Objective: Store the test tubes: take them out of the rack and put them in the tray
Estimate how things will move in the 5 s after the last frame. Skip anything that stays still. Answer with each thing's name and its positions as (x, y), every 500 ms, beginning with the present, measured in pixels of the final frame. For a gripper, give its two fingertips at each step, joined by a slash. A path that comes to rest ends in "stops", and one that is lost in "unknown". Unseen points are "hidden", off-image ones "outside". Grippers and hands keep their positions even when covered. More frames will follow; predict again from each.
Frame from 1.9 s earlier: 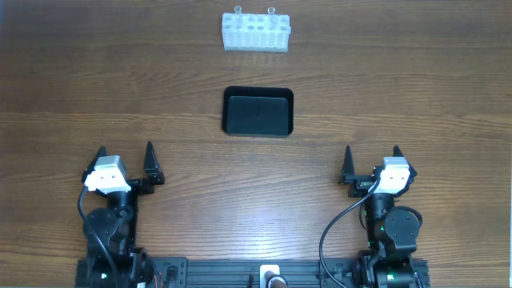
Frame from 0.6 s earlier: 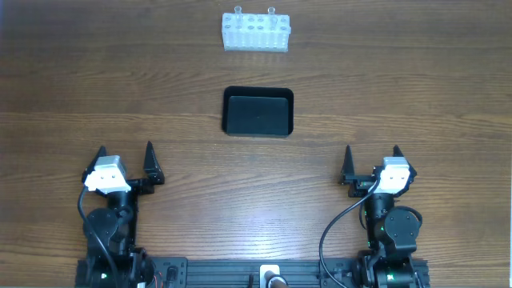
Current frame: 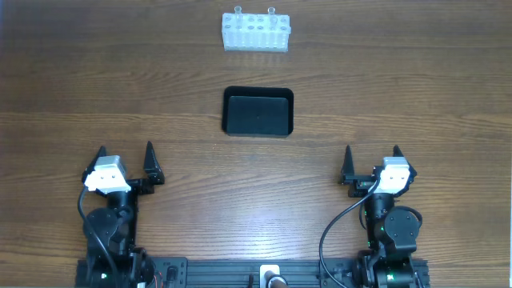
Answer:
left gripper: (102, 146)/(150, 142) (102, 146)/(150, 142) (101, 145)/(148, 140) (86, 114)/(139, 109) (135, 76)/(181, 74) (184, 38)/(223, 40) (223, 7)/(256, 12) (225, 8)/(255, 13) (227, 11)/(253, 15) (229, 15)/(250, 18) (232, 18)/(246, 20)

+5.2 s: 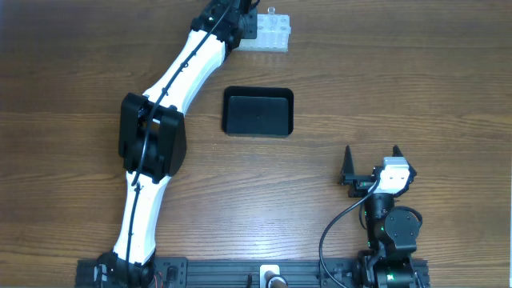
clear test tube: hidden hidden hidden hidden hidden hidden (226, 90) (236, 109) (237, 112) stops
left gripper: (236, 18)/(242, 19) (236, 18)/(242, 19) (236, 18)/(242, 19) (235, 15)/(240, 15) (225, 18)/(231, 18) (210, 27)/(217, 28) (221, 75)/(227, 75) (231, 94)/(238, 94) (233, 96)/(240, 96) (232, 96)/(240, 96) (230, 91)/(244, 91)

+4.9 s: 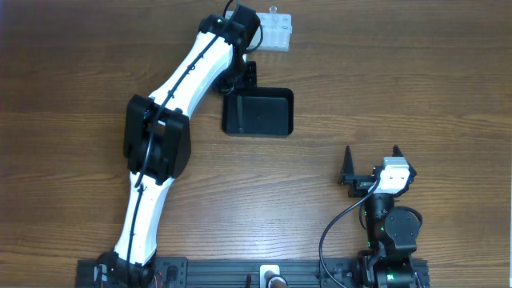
left gripper: (230, 95)/(243, 95) (229, 72)/(247, 73) (227, 49)/(251, 51) (226, 26)/(255, 29) (227, 17)/(256, 19) (230, 12)/(253, 14) (236, 13)/(245, 14) (237, 14)/(243, 14) (239, 14)/(244, 15) (238, 6)/(243, 6) (222, 5)/(228, 6)

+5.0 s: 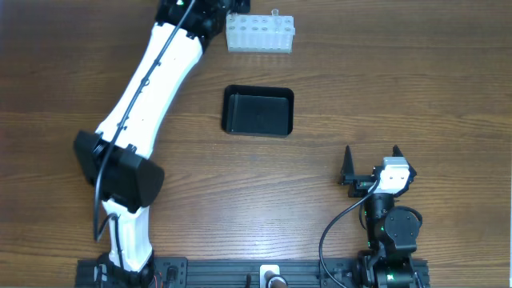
clear test tube: hidden (230, 83) (237, 95) (243, 107) (245, 110) (244, 113) (248, 114) (254, 114) stops
left gripper: (222, 5)/(228, 6) (225, 69)/(231, 69) (232, 80)/(238, 80) (239, 92)/(246, 92) (242, 94)/(248, 94) (241, 98)/(247, 98) (238, 98)/(251, 98) (238, 37)/(270, 39) (195, 2)/(240, 2) (146, 4)/(206, 2) (94, 46)/(165, 43)

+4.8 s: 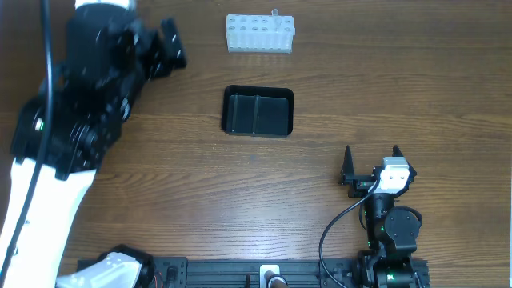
left gripper: (97, 21)/(169, 18) (90, 83)/(158, 79) (95, 118)/(143, 118) (101, 134)/(147, 130) (105, 146)/(150, 142) stops
right gripper: (348, 145)/(396, 145) (348, 145)/(396, 145) (348, 145)/(396, 145) (348, 145)/(396, 145) (348, 145)/(396, 145) (348, 145)/(396, 145) (348, 145)/(396, 145) (346, 145)/(394, 145) (343, 135)/(393, 133) (344, 95)/(399, 93) (345, 54)/(405, 53)

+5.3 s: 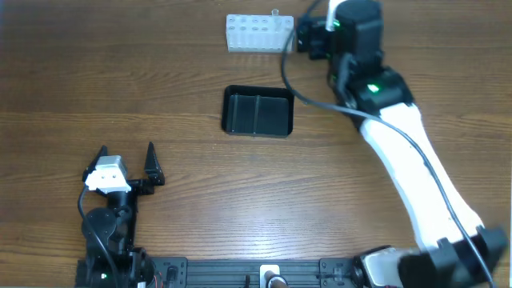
clear test tube: (275, 28) (275, 28) hidden hidden hidden hidden hidden hidden hidden (274, 95) (274, 104)
right gripper: (302, 27)/(355, 26) (274, 15)/(313, 13) (262, 15)/(294, 14) (261, 19)/(289, 17) (268, 19)/(283, 18) (270, 17)/(277, 16) (268, 14)/(274, 13) (272, 25)/(278, 25) (278, 39)/(284, 39) (275, 81)/(282, 82) (275, 89)/(282, 90)

